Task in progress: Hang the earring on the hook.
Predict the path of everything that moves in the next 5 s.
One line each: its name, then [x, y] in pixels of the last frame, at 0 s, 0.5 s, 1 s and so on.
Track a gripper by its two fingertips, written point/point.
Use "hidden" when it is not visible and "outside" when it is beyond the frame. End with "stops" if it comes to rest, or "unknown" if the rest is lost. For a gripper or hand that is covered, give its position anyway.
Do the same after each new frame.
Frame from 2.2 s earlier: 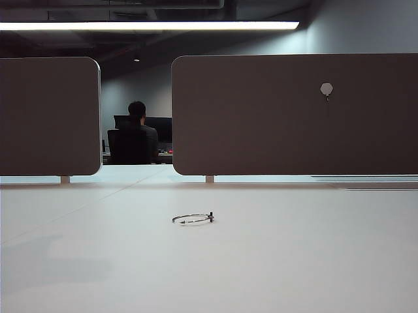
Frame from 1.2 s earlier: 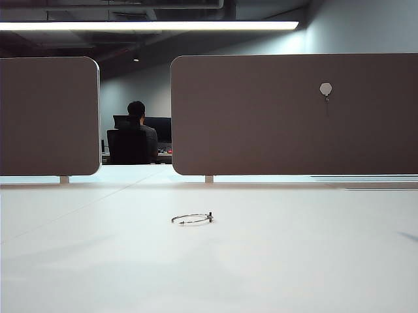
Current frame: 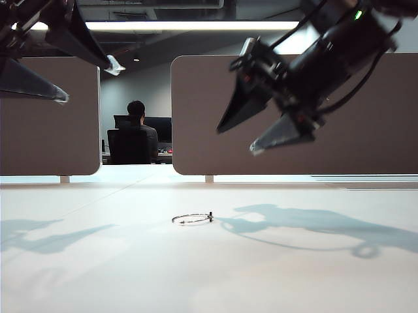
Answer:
silver hoop earring: [193, 218] [193, 218] [193, 218] [194, 219] [201, 215] [247, 123] [295, 61] [329, 85] [332, 96] [334, 103] hidden
robot's left gripper: [66, 96]/[112, 67] [58, 100]/[106, 77] [56, 106]/[104, 86] [56, 106]/[104, 86] [53, 111]/[102, 91] [55, 106]/[104, 86] [57, 64]/[105, 45] [115, 71]/[157, 62] [122, 90]/[163, 82] stops
robot's right gripper: [218, 132]/[251, 149] [195, 194]/[234, 205] [204, 217]/[219, 219] [199, 221]/[227, 222] [216, 227]/[216, 227] [229, 164]/[230, 164] [325, 22]/[325, 23] [341, 76]/[342, 76] [336, 97]/[337, 97] [331, 112]/[331, 112] [319, 112]/[338, 109]

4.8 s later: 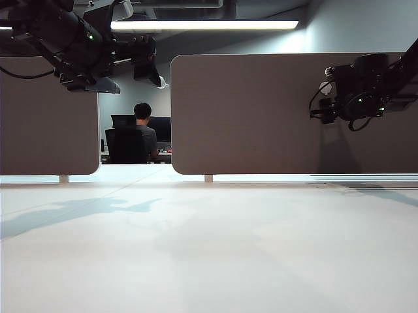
silver hoop earring: hidden [338, 102] [334, 102] [329, 104] [327, 107] [325, 107] [324, 96] [330, 101] [326, 110] [332, 109] [332, 110]
robot's left gripper: [122, 90]/[163, 84] [122, 90]/[163, 84] [121, 97]/[162, 91] [121, 97]/[162, 91] [121, 98]/[162, 91] [118, 98]/[159, 92] stops
robot's right gripper: [324, 113]/[335, 111] [318, 102]/[337, 99] [314, 99]/[333, 96] [310, 98]/[328, 96] [306, 111]/[323, 108] [306, 106]/[323, 103] [307, 91]/[324, 88] [316, 95]/[333, 90] [318, 106]/[335, 101] [318, 103]/[322, 102] [315, 108]/[327, 105]

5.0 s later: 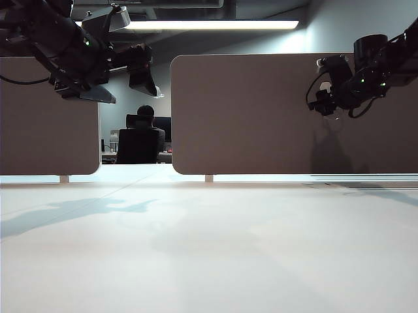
robot's left gripper: [117, 100]/[159, 94] [117, 104]/[158, 98] [115, 78]/[155, 70] outside outside outside outside outside outside outside outside
robot's right gripper: [315, 109]/[327, 106] [318, 102]/[336, 98] [344, 108]/[345, 108] [315, 33]/[315, 33] outside outside outside [411, 93]/[412, 94] [414, 128]/[415, 128] outside outside

